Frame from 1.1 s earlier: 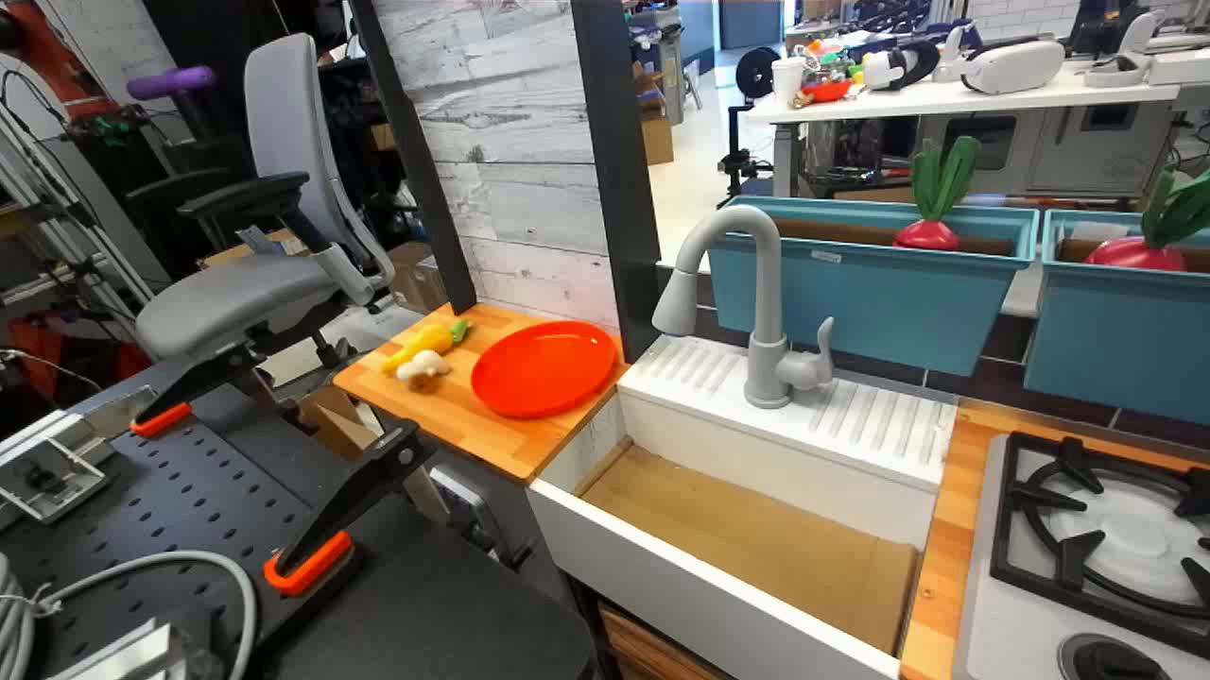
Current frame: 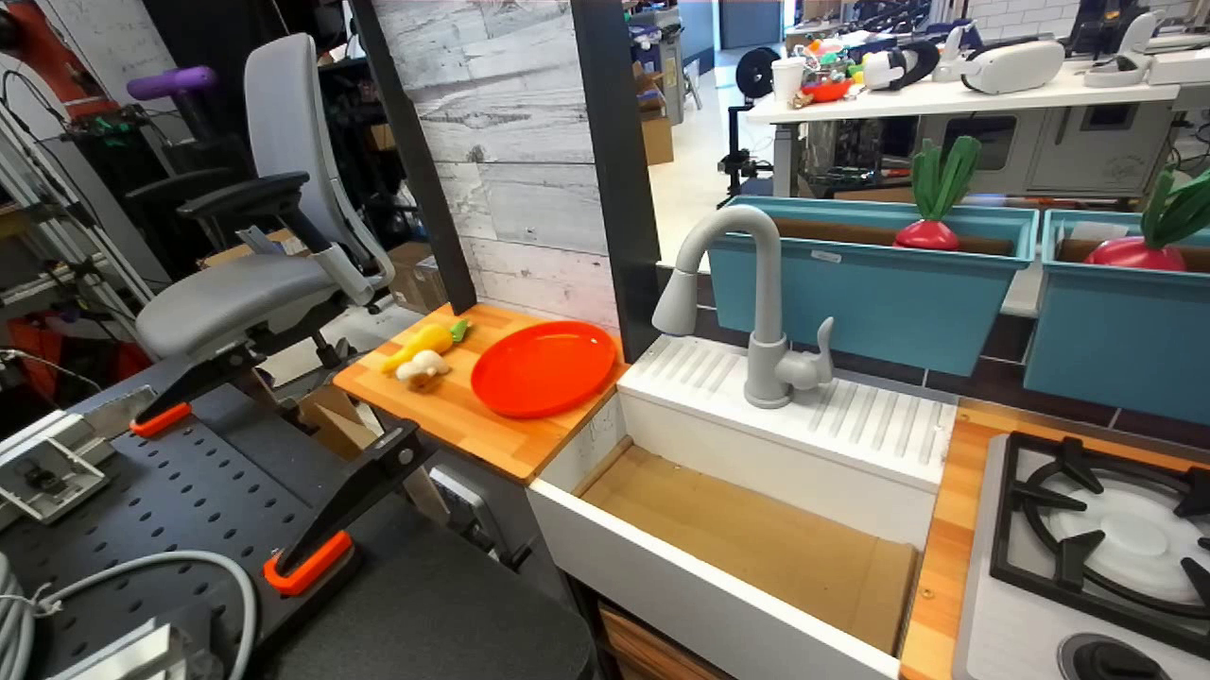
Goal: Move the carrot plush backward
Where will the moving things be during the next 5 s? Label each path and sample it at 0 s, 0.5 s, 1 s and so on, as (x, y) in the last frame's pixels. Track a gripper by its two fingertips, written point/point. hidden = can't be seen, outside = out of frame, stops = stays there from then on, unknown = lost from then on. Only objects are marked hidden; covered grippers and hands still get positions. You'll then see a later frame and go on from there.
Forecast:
orange carrot plush: (427, 342) (427, 342) (427, 342) (427, 342) (427, 342) (427, 342) (427, 342) (427, 342) (424, 341) (419, 337) (434, 297)
gripper: outside outside outside (162, 33)/(130, 47) (273, 167)/(230, 164) (347, 252)/(308, 237) (392, 307)/(363, 287) (418, 337)/(394, 317) (427, 349)/(412, 336) (419, 342)/(416, 340) (437, 297)/(435, 294)

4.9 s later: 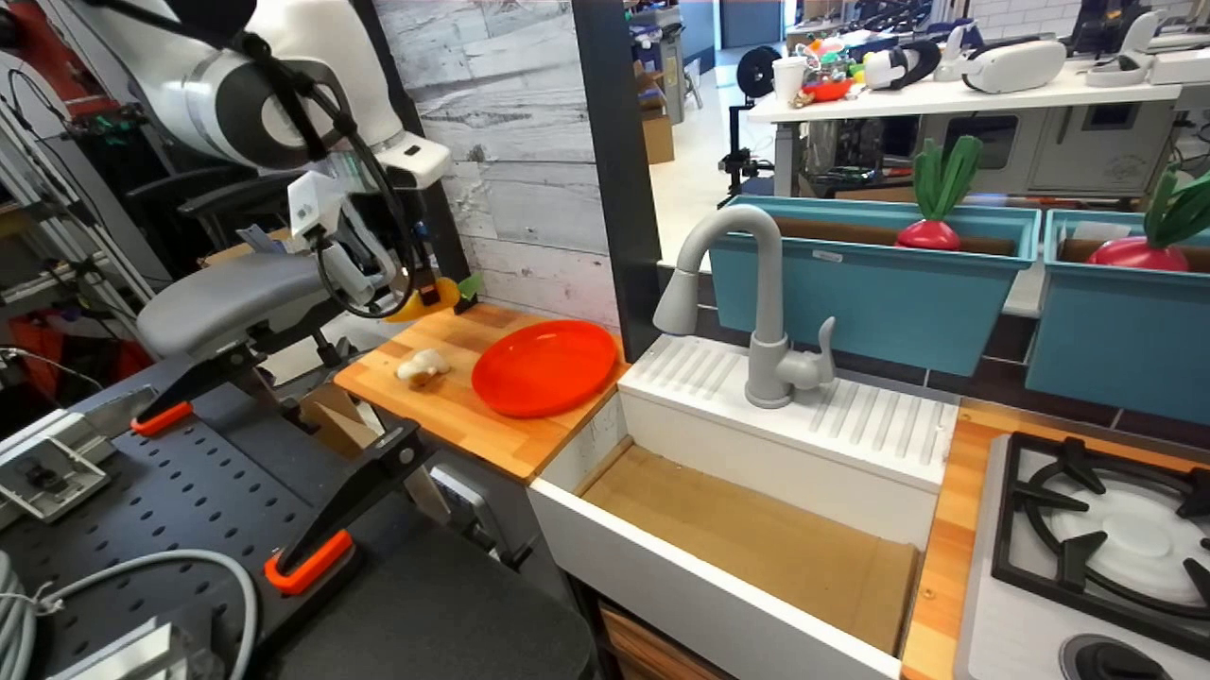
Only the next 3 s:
orange carrot plush: (429, 298) (466, 291) (475, 300) (480, 305) (488, 310) (490, 319) (493, 323)
gripper: (431, 303)/(430, 301) (466, 294)/(465, 291) (471, 307)/(471, 304) (475, 308)/(476, 305) (481, 316)/(481, 313) (485, 325)/(485, 318) (484, 324)/(485, 295)

